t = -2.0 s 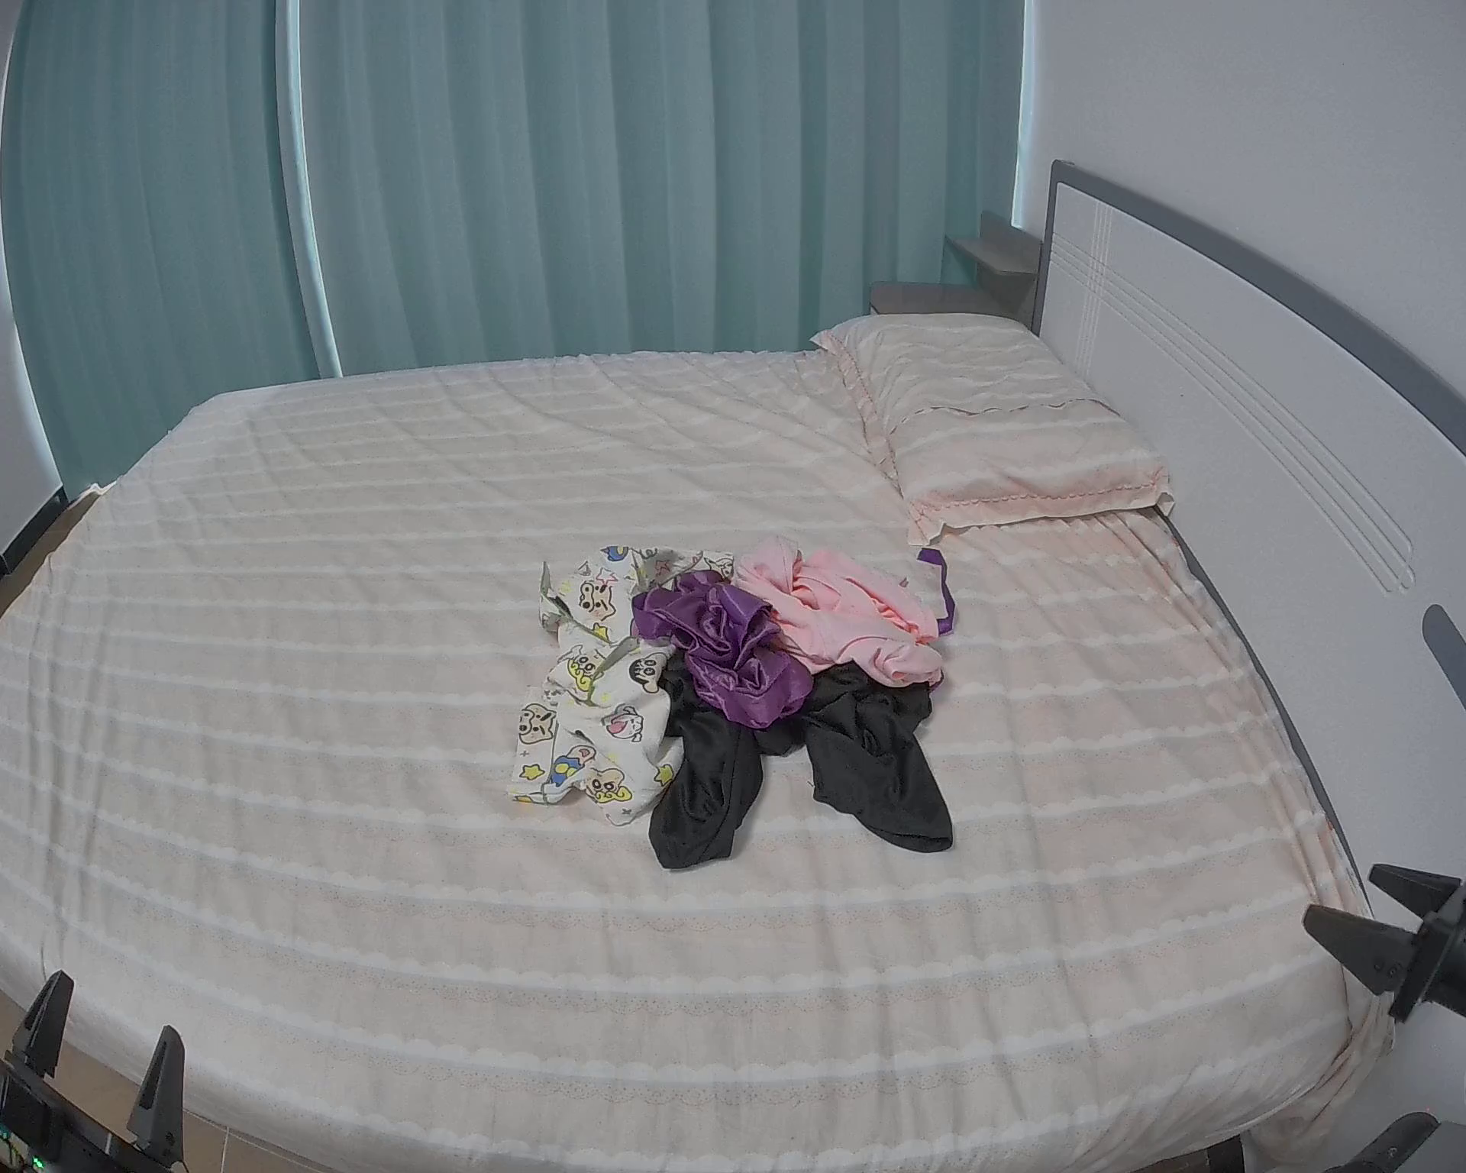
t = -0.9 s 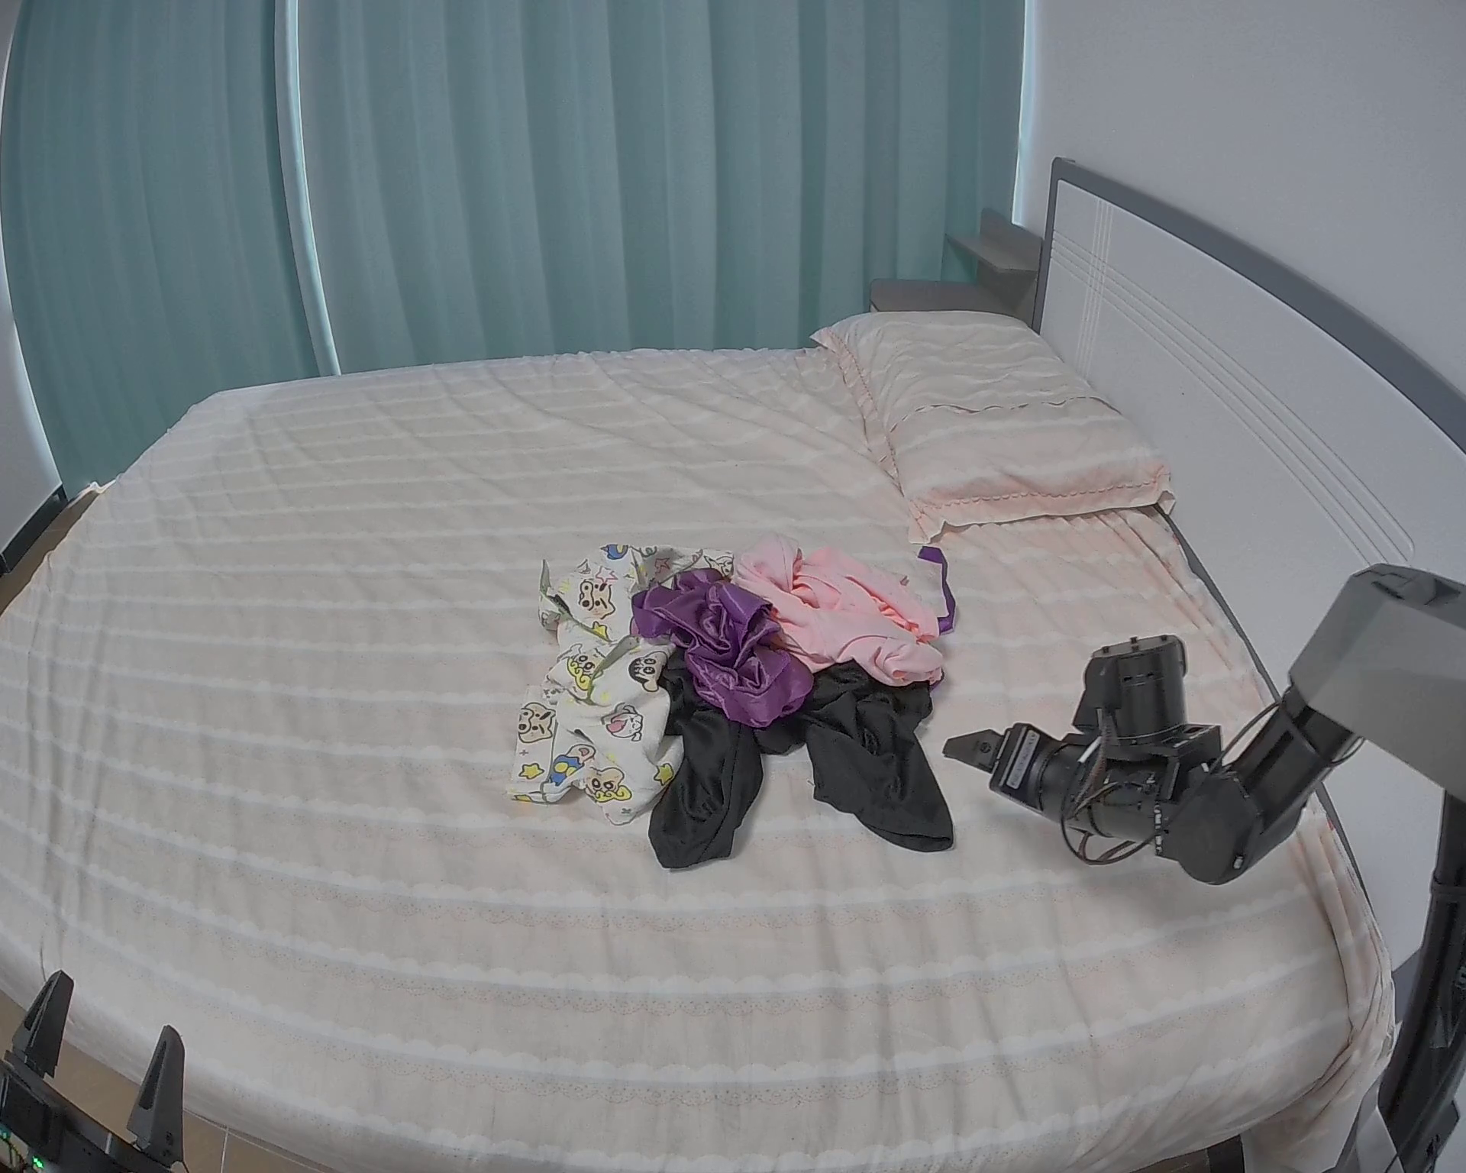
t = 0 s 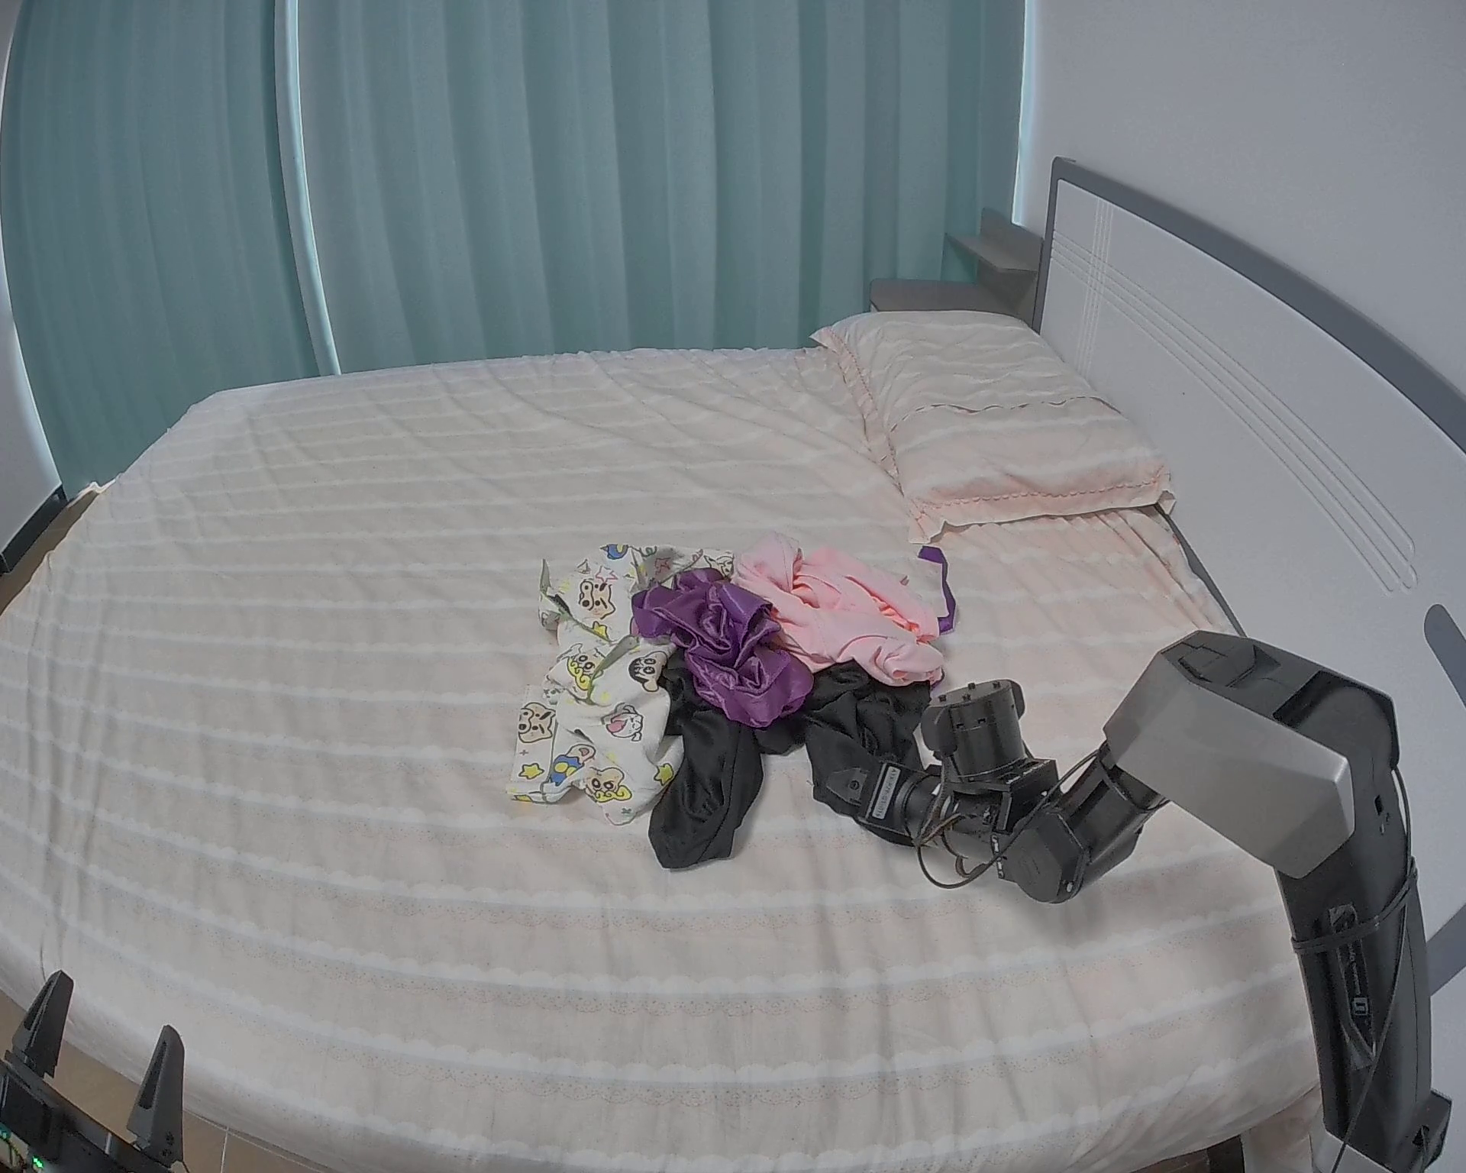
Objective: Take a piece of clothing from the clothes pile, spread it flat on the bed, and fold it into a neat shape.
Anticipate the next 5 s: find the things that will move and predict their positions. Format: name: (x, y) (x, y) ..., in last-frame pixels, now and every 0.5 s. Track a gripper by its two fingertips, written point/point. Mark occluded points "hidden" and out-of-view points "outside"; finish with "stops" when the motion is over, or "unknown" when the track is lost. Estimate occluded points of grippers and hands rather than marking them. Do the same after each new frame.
black T-shirt: (802, 747) (802, 749) (815, 757) (820, 761) (820, 766) stops
robot's left gripper: (67, 976)/(169, 1029) (66, 976)/(169, 1029) (66, 976)/(169, 1029) (74, 977)/(181, 1040) (69, 914)/(162, 1003) (286, 941)/(374, 1025) (472, 917)/(577, 933) (606, 870)/(710, 847) (646, 852)/(744, 827) (677, 833)/(694, 829) (673, 813)/(679, 811)
robot's right gripper: (838, 778)/(919, 805) (910, 813)/(915, 815) (956, 820)/(960, 823) (975, 835)/(979, 838) (970, 854)/(974, 858) (968, 871)/(971, 874) (967, 874)/(970, 877) (968, 875)/(972, 878) (968, 874)/(971, 877) (964, 878)/(968, 881) (933, 876)/(937, 879)

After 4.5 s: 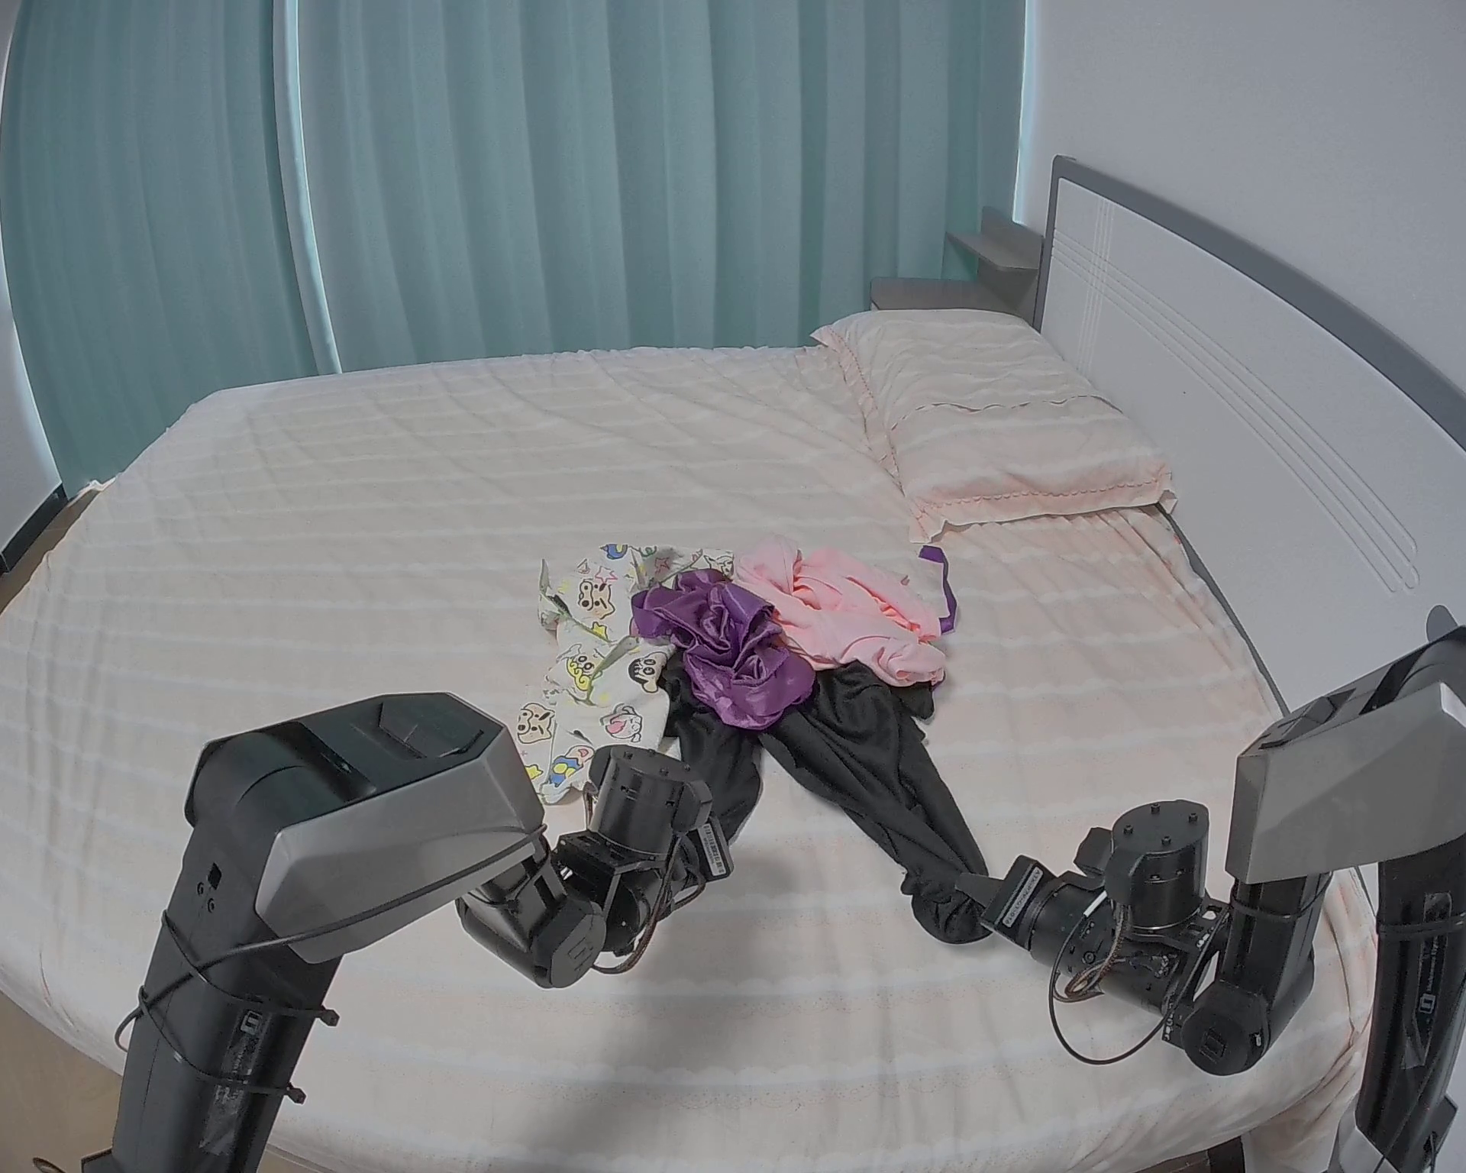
black T-shirt: (820, 772) (809, 767) (799, 762) (790, 765) (791, 777) (793, 763) (798, 761) (797, 756) (807, 773) (821, 802) (828, 819)
purple satin garment: (726, 648) (722, 655) (718, 661) (715, 666) (715, 654) (715, 630) (746, 627) (820, 623) (909, 627) (995, 631) (1071, 628)
pink garment: (843, 612) (839, 615) (835, 618) (832, 621) (830, 612) (827, 591) (855, 591) (925, 591) (1004, 593) (1074, 595) (1137, 592)
robot's left gripper: (677, 833)/(694, 829) (673, 813)/(679, 811) (599, 598)/(606, 593) (509, 673)/(514, 668) (526, 714)/(530, 709) (528, 716)/(533, 711) (525, 725)/(530, 720) (509, 703)/(513, 698) (504, 699)/(509, 694) (500, 697)/(504, 692) (500, 711)/(504, 705)
robot's right gripper: (964, 878)/(968, 881) (933, 876)/(937, 879) (1056, 616)/(1058, 621) (1066, 673)/(1067, 677) (1036, 739)/(1037, 743) (1031, 747)/(1034, 750) (1041, 733)/(1043, 736) stops

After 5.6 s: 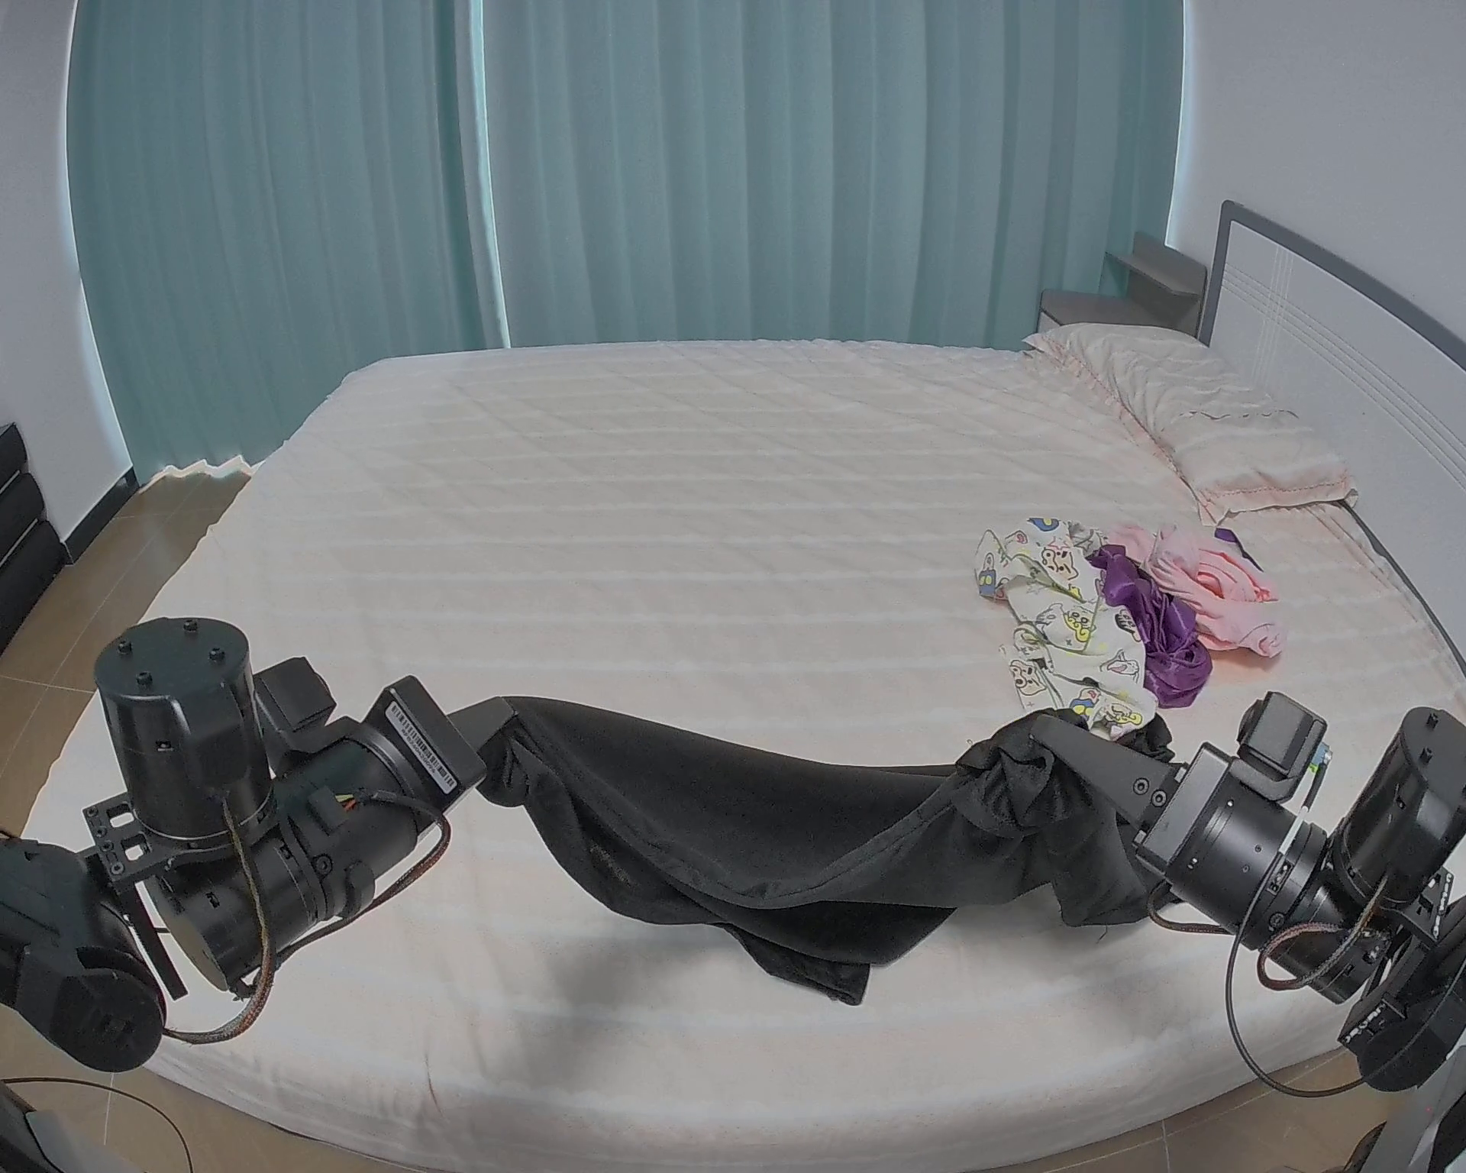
black T-shirt: (832, 836) (832, 848) (836, 818) (871, 710) (857, 714) (842, 720) (831, 738) (843, 786) (845, 861) (841, 923) (841, 923)
purple satin garment: (1152, 630) (1193, 630) (1170, 591) hidden hidden hidden (1162, 575) (1189, 619) (1200, 644) stops
pink garment: (1205, 591) (1239, 589) (1216, 559) hidden hidden (1199, 534) (1205, 546) (1230, 582) (1246, 603) stops
robot's left gripper: (497, 714)/(502, 709) (493, 735)/(498, 730) (449, 724)/(453, 719) (324, 642)/(326, 636) (306, 541)/(309, 532) (431, 594)/(436, 587) (457, 558)/(462, 551) (499, 563)/(503, 557) (536, 646)/(541, 641) (511, 706)/(578, 633) (460, 719)/(522, 644)
robot's right gripper: (1044, 725)/(1046, 727) (1060, 709)/(1062, 712) (1234, 635)/(1231, 638) outside (1282, 183)/(1281, 191) (1162, 295)/(1163, 301) (1137, 325)/(1139, 331) (1100, 353)/(1102, 358) (1044, 464)/(1046, 468) (994, 512)/(1041, 580) (1026, 616)/(1079, 677)

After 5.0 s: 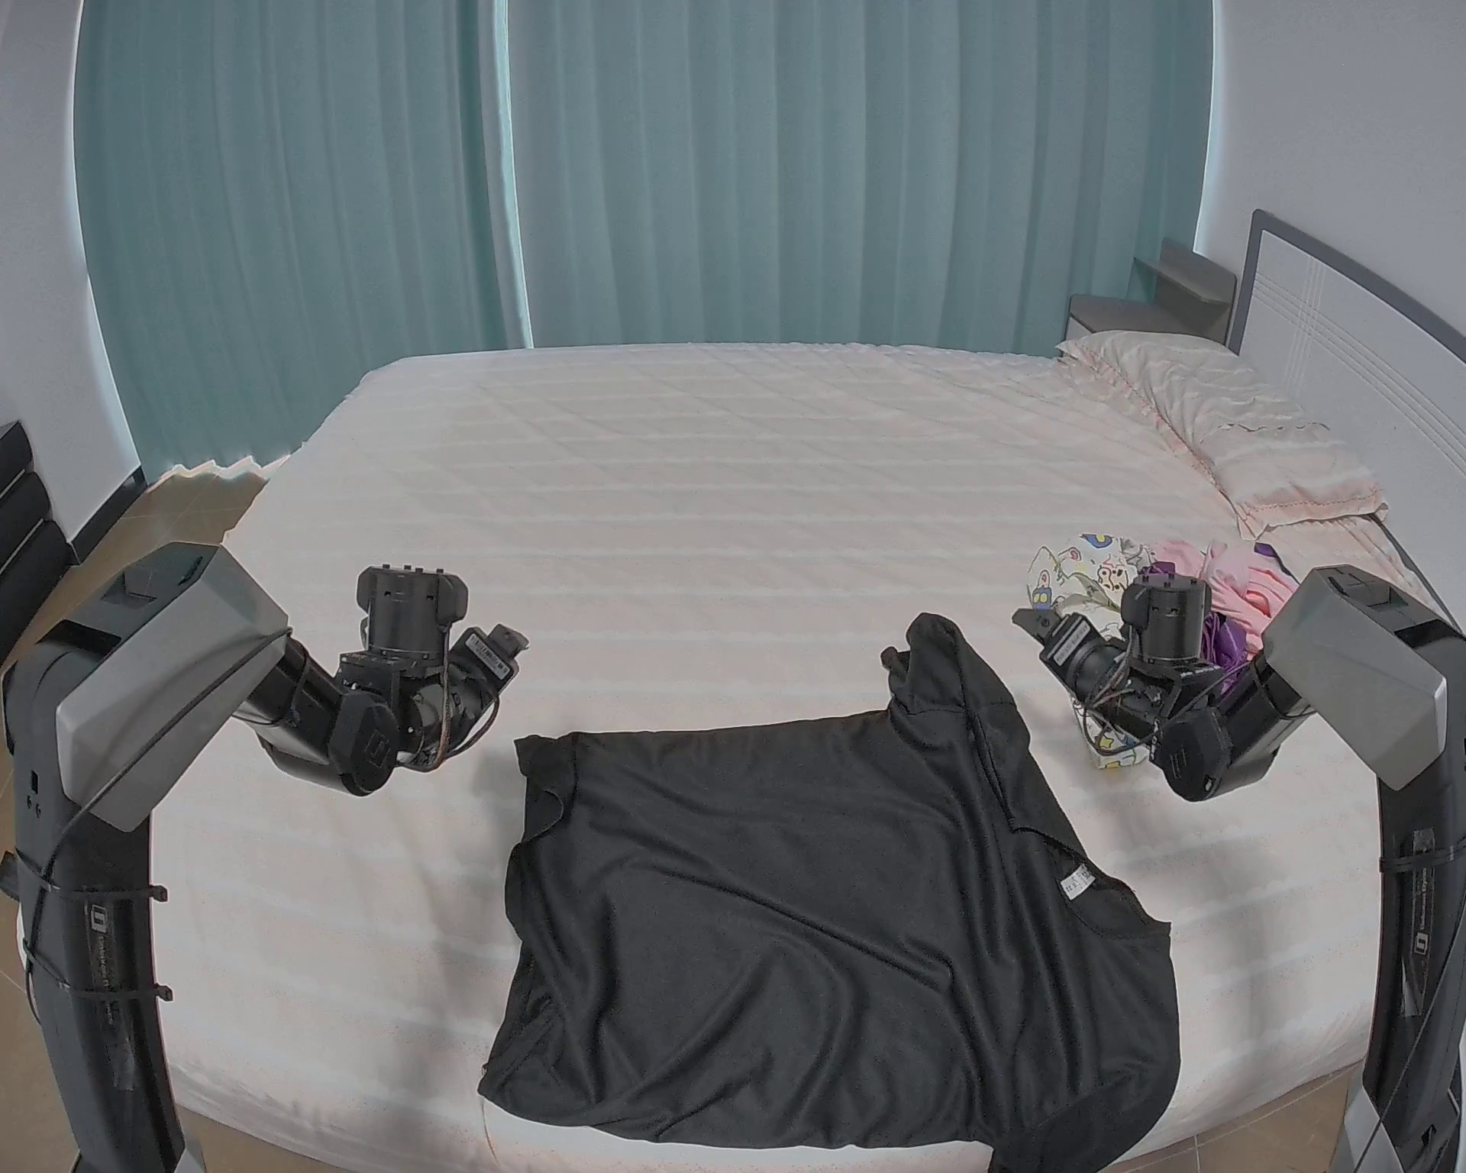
robot's left gripper: (460, 719)/(522, 644) (462, 812)/(514, 722) (466, 842)/(513, 748) (464, 843)/(511, 750) (467, 849)/(512, 759) (507, 754)/(560, 669) (527, 755)/(599, 694) (520, 761)/(596, 709) (507, 701)/(511, 698) (453, 651)/(457, 647) (424, 697)/(487, 639)
robot's right gripper: (1026, 616)/(1079, 677) (1025, 746)/(1099, 773) (1004, 802)/(1071, 803) (1073, 767)/(1079, 767) (1102, 747)/(1119, 753) (1088, 706)/(1150, 746) stops

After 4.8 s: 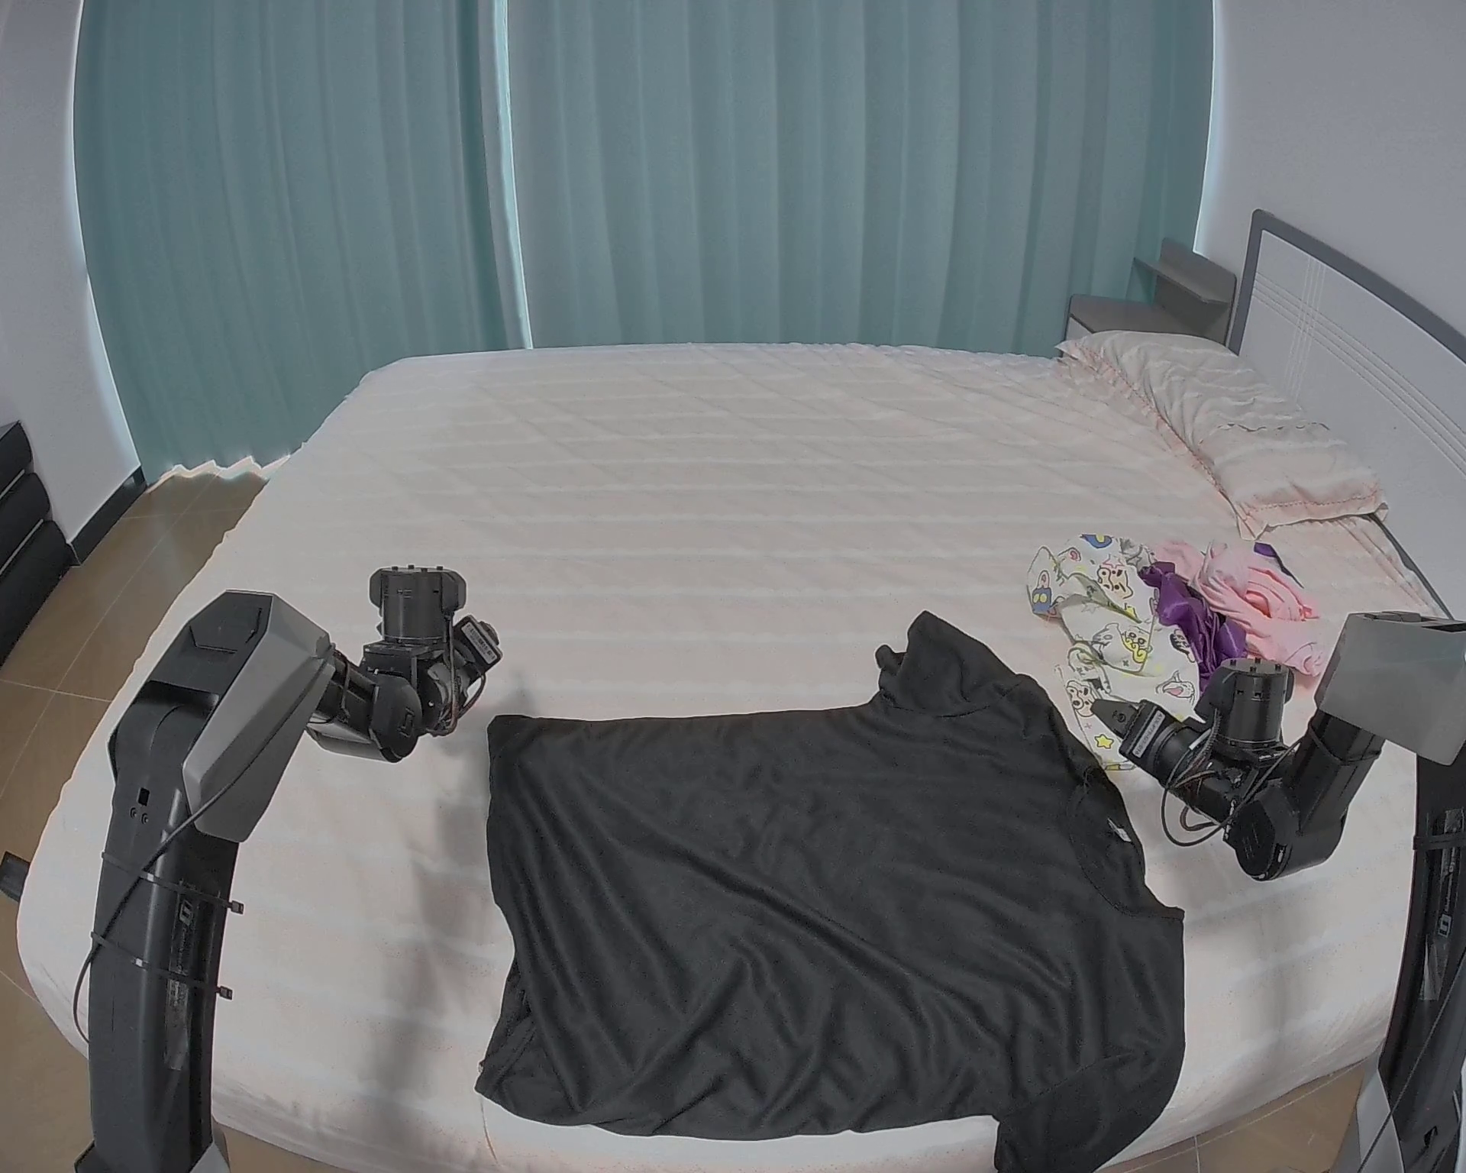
black T-shirt: (838, 905) (838, 905) (838, 893) (838, 869) (838, 844) (837, 826) (829, 830) (822, 835) (820, 836) (823, 861) (827, 913)
purple satin garment: (1200, 644) (1200, 644) (1198, 637) (1190, 622) (1182, 607) (1175, 596) (1175, 596) (1175, 596) (1175, 596) (1183, 609) (1200, 639)
pink garment: (1246, 603) (1246, 603) (1244, 596) (1236, 583) (1227, 571) (1221, 561) (1221, 561) (1221, 561) (1221, 561) (1229, 574) (1244, 600)
robot's left gripper: (431, 678)/(481, 635) (422, 756)/(487, 695) (428, 909)/(496, 844) (461, 1000)/(538, 943) (483, 984)/(554, 938) (489, 994)/(494, 992) (433, 1022)/(439, 1021) (413, 1030)/(430, 1027) (383, 987)/(478, 959) (387, 938)/(474, 893) (395, 931)/(478, 879)
robot's right gripper: (1099, 705)/(1159, 749) (1104, 709)/(1162, 755) (1131, 756)/(1179, 814) (1150, 806)/(1187, 875) (1147, 805)/(1185, 874) (1149, 803)/(1186, 872) (1149, 806)/(1187, 874) (1147, 816)/(1187, 883) stops

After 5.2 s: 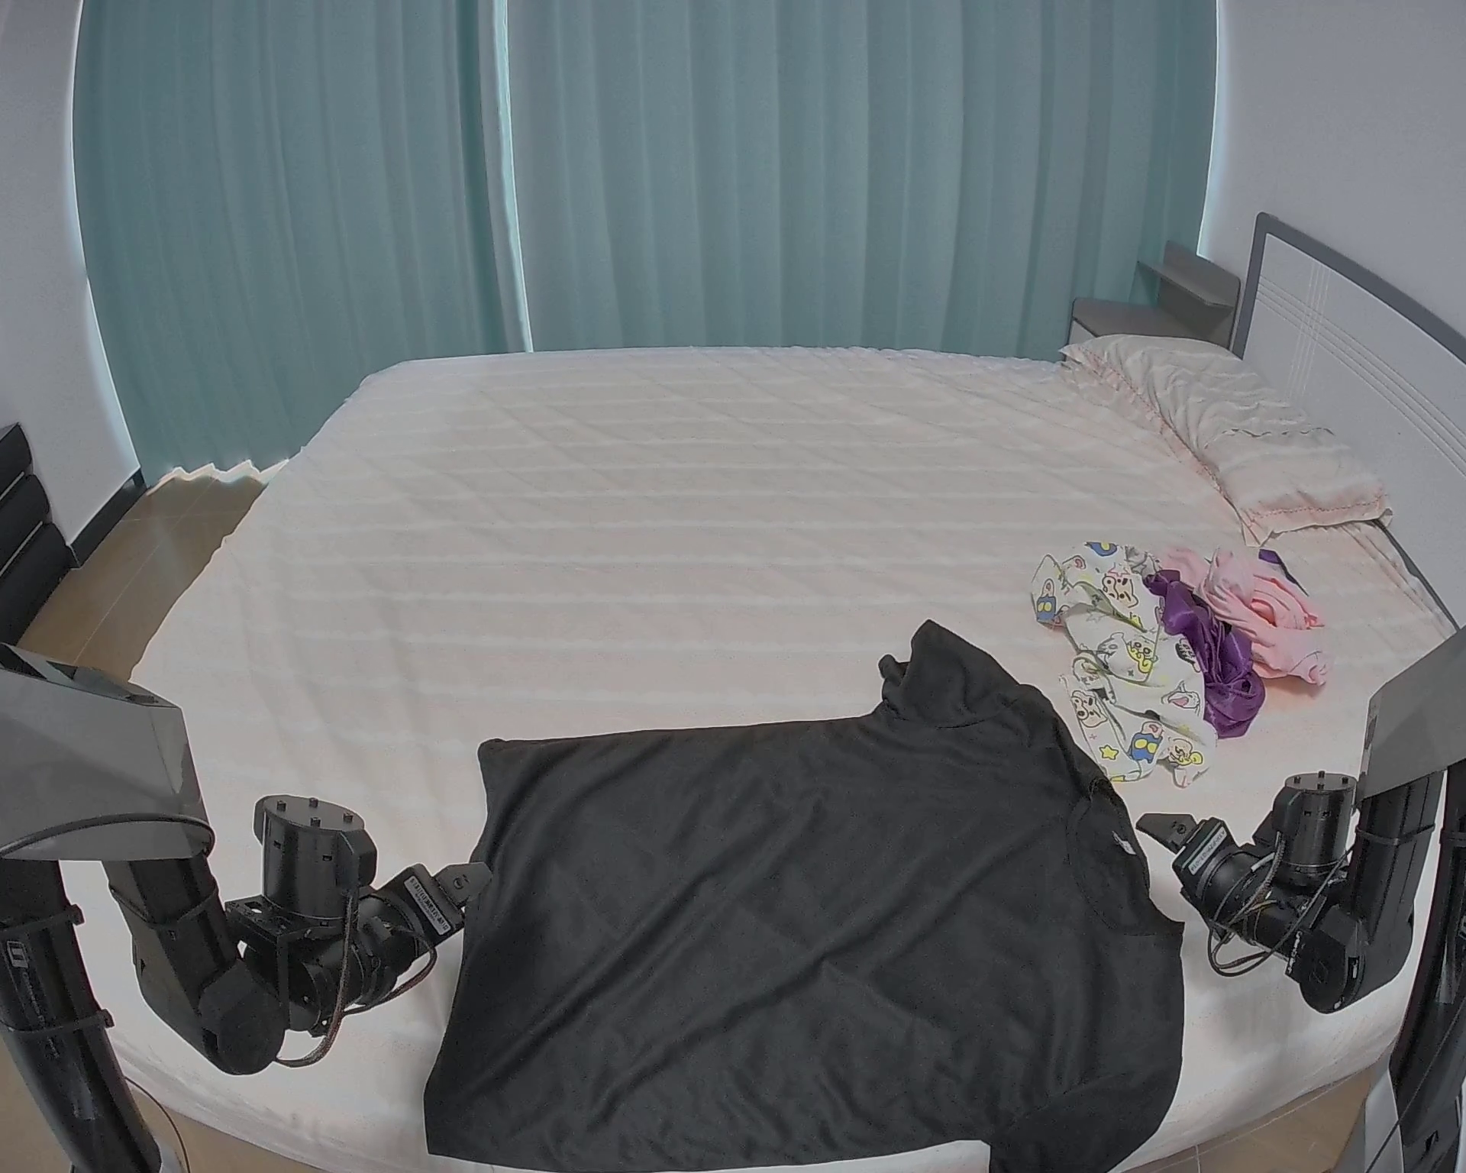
black T-shirt: (829, 937) (794, 941) (765, 944) (765, 946) (765, 948) (761, 948) (757, 948) (752, 948) (751, 948) (751, 954) (751, 963)
purple satin garment: (1207, 653) (1186, 655) (1168, 658) (1169, 660) (1170, 662) (1170, 662) stops
pink garment: (1251, 612) (1234, 614) (1221, 617) (1222, 619) (1223, 620) stops
robot's left gripper: (403, 929)/(483, 873) (412, 933)/(491, 876) (393, 881)/(470, 824) (396, 761)/(469, 705) (417, 774)/(487, 724) (423, 719)/(427, 715) (394, 713)/(423, 689) (366, 751)/(429, 690) (386, 849)/(443, 769) (398, 864)/(439, 771) (399, 872)/(440, 778)
robot's right gripper: (1144, 821)/(1185, 887) (1140, 823)/(1182, 888) (1138, 824)/(1180, 889) (1131, 829)/(1175, 894) (1130, 830)/(1174, 894) (1129, 830)/(1173, 894) (1123, 827)/(1167, 890) (1081, 755)/(1130, 813) (978, 657)/(1038, 710) (941, 685)/(1008, 730) (924, 694)/(994, 729)

